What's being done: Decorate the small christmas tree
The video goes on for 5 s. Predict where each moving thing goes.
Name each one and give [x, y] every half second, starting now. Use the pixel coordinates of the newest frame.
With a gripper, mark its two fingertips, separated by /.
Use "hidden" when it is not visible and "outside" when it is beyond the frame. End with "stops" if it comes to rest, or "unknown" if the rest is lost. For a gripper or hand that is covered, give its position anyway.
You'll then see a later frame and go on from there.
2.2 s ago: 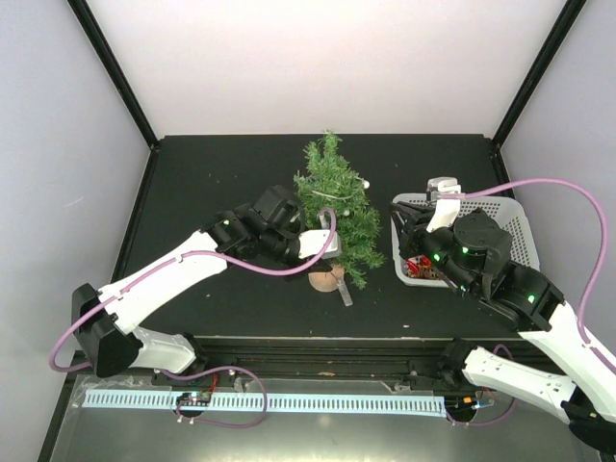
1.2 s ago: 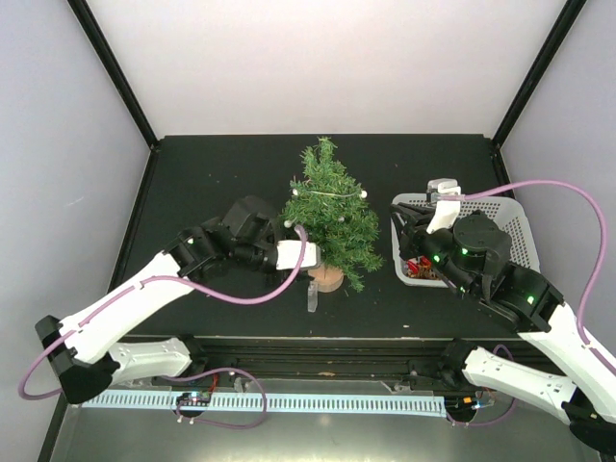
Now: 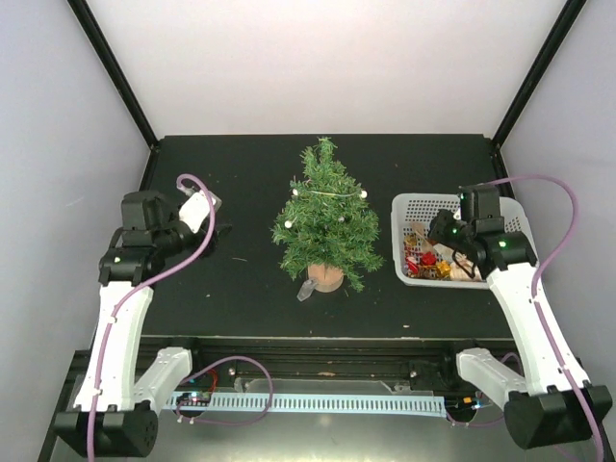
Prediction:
tan burlap bow: [423, 238] [423, 238] [423, 238] [423, 238] [423, 238] [421, 238] [420, 240] [422, 238] [430, 219] [425, 181] [392, 179]
robot's left gripper: [212, 213]/[230, 227] [216, 230]/[232, 238] [218, 236]/[233, 243] [219, 237]/[234, 244] [224, 240]/[237, 245] stops
robot's right gripper: [432, 223]/[443, 228] [424, 225]/[436, 231] [415, 231]/[425, 238] [413, 224]/[422, 231] [415, 226]/[426, 232] [415, 226]/[425, 232] [416, 236]/[427, 241] [422, 237]/[422, 237] [439, 213]/[439, 213] [434, 182]/[434, 182] [387, 174]/[387, 174]

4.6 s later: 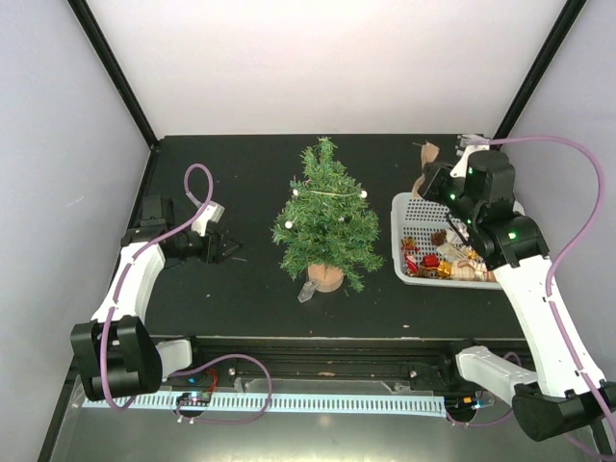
tan burlap bow: [423, 170] [380, 182] [375, 191] [372, 201] [368, 210] [366, 210] [363, 209] [361, 210] [364, 210] [363, 207] [362, 204]
robot's right gripper: [426, 167]/[426, 167] [381, 177]/[381, 177] [377, 188]/[377, 188] [370, 201]/[370, 201] [370, 207]/[370, 207] [366, 205]/[366, 205] [365, 205]/[365, 205] [362, 204]/[365, 210] [361, 196]/[367, 206] [365, 203]/[368, 208] [361, 198]/[364, 202]

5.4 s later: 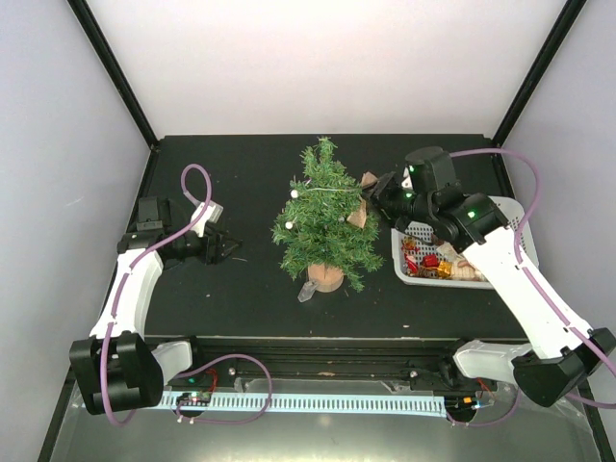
tan burlap bow: [362, 200] [362, 204] [361, 207] [362, 210] [365, 212] [366, 213] [366, 213] [361, 213] [356, 215] stops
robot's right gripper: [361, 191]/[370, 203] [365, 198]/[368, 201] [364, 204]/[366, 206] [361, 199]/[369, 207] [371, 196]/[380, 204] [390, 209]/[398, 217] [381, 206]/[388, 215] [377, 208]/[379, 210] [370, 207]/[370, 207] [369, 207]/[370, 208] [371, 206]/[375, 210]

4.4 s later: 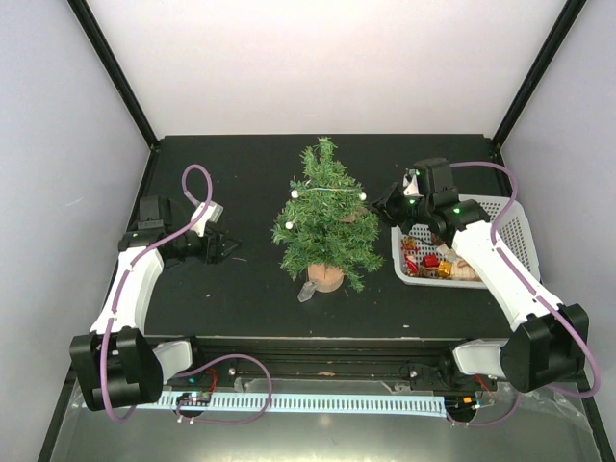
brown pine cone: [438, 238] [438, 238] [438, 238] [438, 238] [438, 238] [438, 238] [437, 238] [436, 239] [436, 234] [435, 226] [435, 218]
robot's right gripper: [369, 207]/[369, 208] [371, 206]/[374, 210] [378, 204]/[385, 212] [431, 210]/[442, 221] [434, 224]/[446, 236] [438, 227]/[450, 239] [438, 229]/[447, 237] [434, 231]/[446, 243] [434, 234]/[442, 241] [441, 225]/[448, 232] [437, 209]/[447, 216]

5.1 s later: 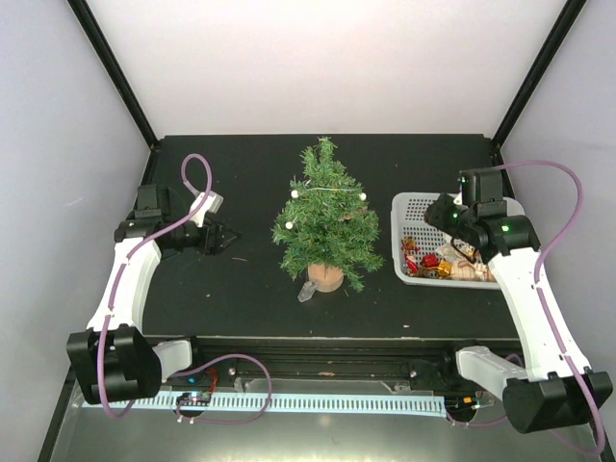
brown pine cone: [428, 217] [397, 229] [375, 241] [371, 237] [367, 234] [367, 235] [365, 233] [362, 234] [362, 232] [364, 234] [367, 235]
robot's right gripper: [429, 209]/[439, 214] [397, 221]/[408, 224] [372, 234]/[383, 234] [367, 229]/[378, 230] [362, 229]/[373, 231] [361, 231]/[371, 234] [356, 230]/[366, 233] [352, 233]/[362, 236] [351, 231]/[365, 235] [356, 233]/[370, 237] [360, 234]/[372, 237]

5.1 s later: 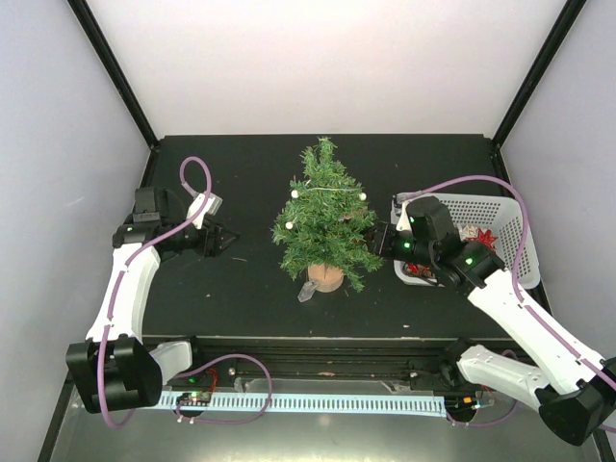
brown pine cone: [368, 235] [364, 234] [367, 233] [368, 234] [357, 242] stops
robot's right gripper: [361, 234]/[371, 236] [357, 233]/[363, 235] [362, 229]/[369, 230] [370, 229]/[378, 231] [359, 233]/[366, 235] [349, 230]/[363, 234] [355, 231]/[370, 235] [369, 231]/[384, 235] [424, 232]/[442, 239] [443, 225]/[466, 247] [446, 228]/[466, 249]

